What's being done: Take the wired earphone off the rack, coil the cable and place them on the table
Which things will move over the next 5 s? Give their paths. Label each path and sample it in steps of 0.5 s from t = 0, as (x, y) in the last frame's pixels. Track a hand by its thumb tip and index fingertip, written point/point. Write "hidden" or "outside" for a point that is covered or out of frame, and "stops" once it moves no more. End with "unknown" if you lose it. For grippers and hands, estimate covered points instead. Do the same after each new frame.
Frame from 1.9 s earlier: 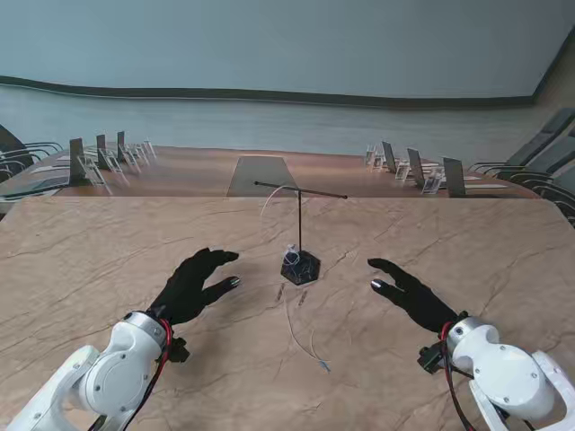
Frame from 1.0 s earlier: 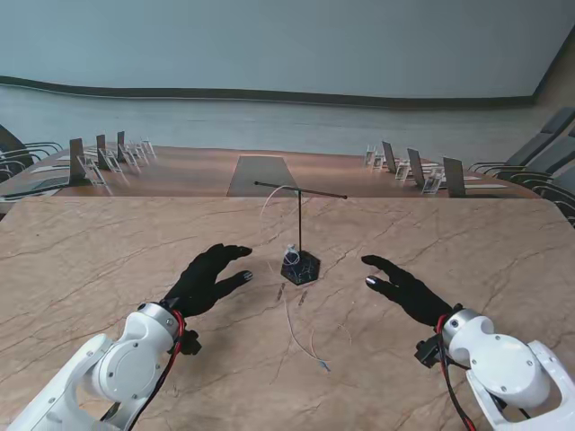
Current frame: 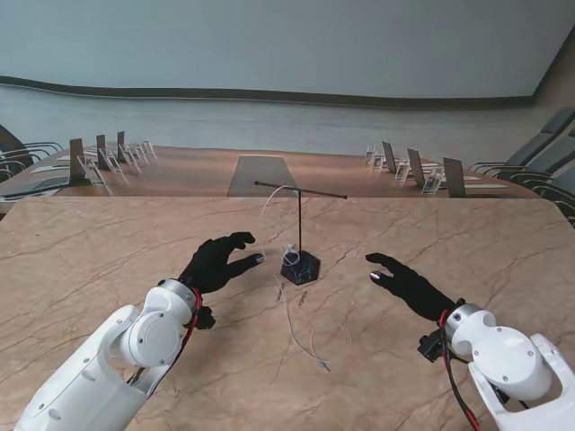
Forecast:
left robot hand: (263, 257)/(254, 241) (273, 254)/(266, 234) (276, 252)/(276, 237) (272, 256)/(278, 253) (273, 267)/(278, 268) (275, 277)/(279, 281) (280, 286)/(285, 292) (285, 303)/(288, 308) (292, 318)/(296, 324) (298, 331)/(302, 337) (298, 336)/(301, 342)
right robot hand: (370, 274)/(366, 257) (370, 272)/(365, 257) (368, 272)/(364, 258) (364, 272)/(359, 260) (357, 273)/(353, 261) (350, 274)/(345, 261) (338, 274)/(333, 261) (314, 265)/(309, 253) (302, 254)/(300, 237) (293, 244)/(290, 227) (290, 237)/(285, 229)

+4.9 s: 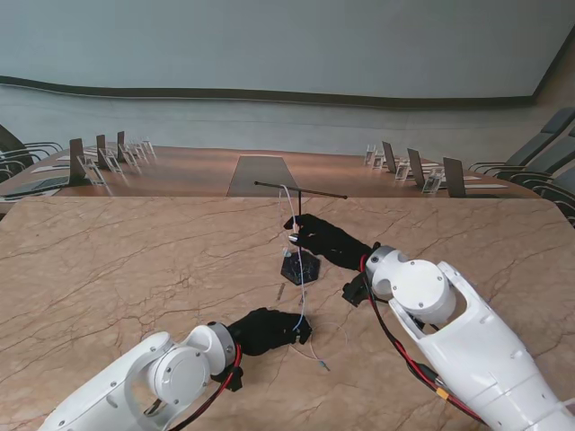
white wired earphones: (302, 277) (301, 277) (303, 278) (304, 279) (303, 280) (301, 281) (300, 283) (299, 285) (297, 286) (294, 288) (293, 288)
left robot hand: (298, 336)/(302, 342) (296, 338)/(299, 344) (300, 344)/(302, 335) (300, 342)/(299, 323) (293, 329)/(291, 306) (290, 314)/(288, 292) (290, 298)/(289, 277) (291, 280)/(293, 262) (295, 263)/(299, 252) (296, 254)/(301, 248) (298, 241)/(309, 240)
right robot hand: (289, 237)/(285, 227) (293, 238)/(287, 235) (295, 245)/(287, 245) (296, 254)/(289, 255) (299, 266)/(293, 267) (301, 281)/(295, 281) (302, 293)/(296, 293) (303, 302)/(296, 303) (300, 311)/(294, 312) (293, 321)/(287, 322) (290, 324)/(284, 326)

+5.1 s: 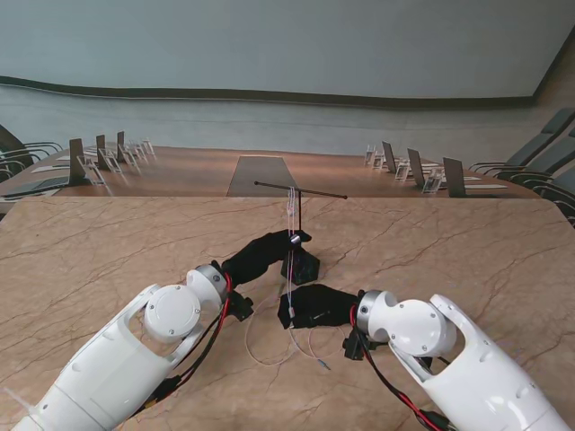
white wired earphones: (293, 288) (294, 288) (293, 287) (292, 283) (293, 276) (293, 271) (293, 266) (294, 261) (293, 255) stops
left robot hand: (299, 237)/(311, 238) (301, 226)/(317, 228) (303, 215)/(322, 217) (303, 205)/(324, 205) (301, 195)/(323, 193) (301, 187)/(324, 182) (302, 180)/(324, 170) (303, 169)/(326, 158) (301, 156)/(325, 143) (302, 153)/(325, 142) (303, 149)/(326, 140)
right robot hand: (290, 324)/(284, 326) (291, 321)/(285, 323) (290, 318)/(284, 320) (288, 313)/(282, 314) (287, 303)/(282, 304) (288, 296)/(281, 297) (288, 292)/(282, 293) (291, 287)/(284, 288) (289, 283)/(282, 283) (287, 278)/(281, 279) (288, 274)/(283, 275)

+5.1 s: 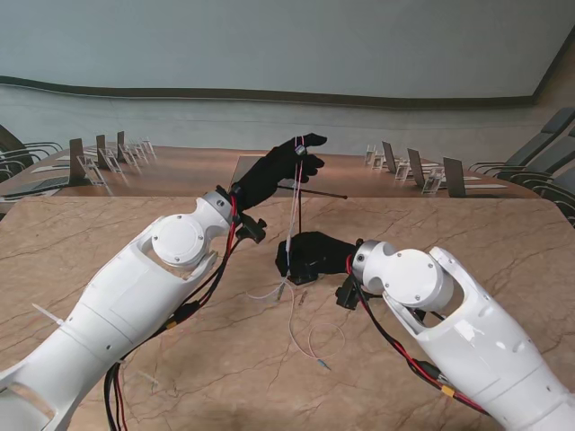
white wired earphones: (294, 251) (296, 247) (300, 254) (307, 277) (314, 280) (321, 284) (323, 284) (324, 287) (326, 292) (330, 293) (329, 298)
left robot hand: (304, 148)/(326, 139) (304, 142)/(329, 131) (307, 157)/(332, 138) (309, 199)/(334, 178) (318, 205)/(343, 185) (326, 211)/(351, 191) (332, 213)/(357, 194) (340, 215)/(363, 198) (344, 228)/(370, 209) (348, 239)/(375, 220) (347, 252)/(372, 236)
right robot hand: (288, 274)/(283, 275) (291, 271)/(285, 274) (297, 280)/(292, 282) (308, 308)/(303, 309) (308, 311)/(304, 305) (307, 313)/(305, 302) (309, 302)/(305, 300) (314, 309)/(309, 310) (314, 310)/(310, 311) (323, 300)/(319, 300) (341, 279)/(336, 275)

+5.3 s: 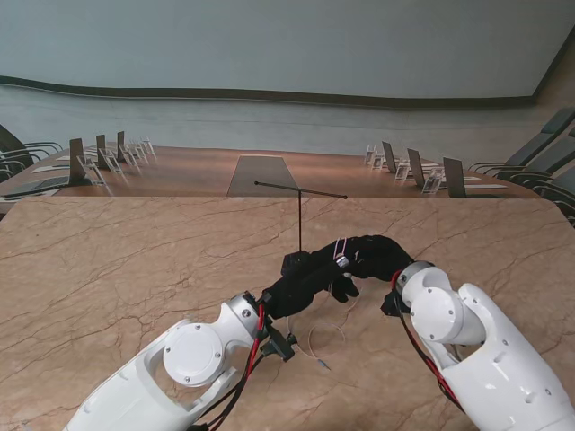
white wired earphones: (328, 300) (330, 301) (335, 298) (338, 293) (338, 294) (335, 299) (331, 296) (326, 289) (322, 286) (319, 285) (323, 289)
left robot hand: (347, 260)/(370, 244) (344, 267)/(369, 260) (341, 273)/(364, 276) (338, 271)/(361, 275) (337, 271)/(359, 273) (334, 268)/(356, 267) (327, 256)/(349, 251) (318, 242)/(342, 231) (317, 237)/(341, 226) (315, 234)/(341, 222) (321, 237)/(349, 225)
right robot hand: (351, 268)/(346, 262) (361, 254)/(355, 252) (366, 241)/(360, 241) (360, 237)/(354, 238) (352, 245)/(344, 246) (346, 260)/(337, 260) (345, 267)/(335, 261) (345, 273)/(335, 263) (337, 303)/(330, 309) (326, 321)/(320, 329) (323, 317)/(317, 325)

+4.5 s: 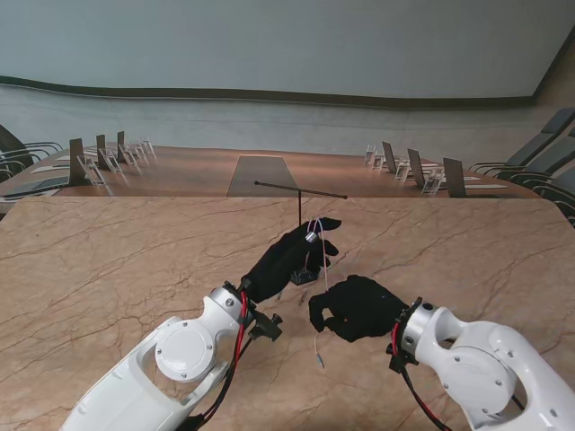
white wired earphones: (319, 285) (323, 289) (327, 294) (332, 299) (331, 282) (325, 284) (323, 295) (330, 297) (332, 297) (333, 294) (335, 291)
left robot hand: (315, 234)/(341, 222) (321, 238)/(349, 225) (327, 241)/(357, 228) (332, 244)/(365, 232) (334, 260)/(361, 247) (332, 265)/(359, 254) (335, 262)/(361, 251) (340, 253)/(371, 242) (340, 252)/(372, 240) (341, 254)/(374, 243) (343, 256)/(377, 246)
right robot hand: (325, 321)/(319, 330) (323, 317)/(317, 325) (320, 312)/(315, 320) (318, 308)/(314, 315) (335, 280)/(329, 275) (342, 264)/(340, 255) (342, 286)/(337, 262) (329, 326)/(330, 279) (340, 355)/(329, 306) (336, 348)/(324, 319) (327, 332)/(318, 328)

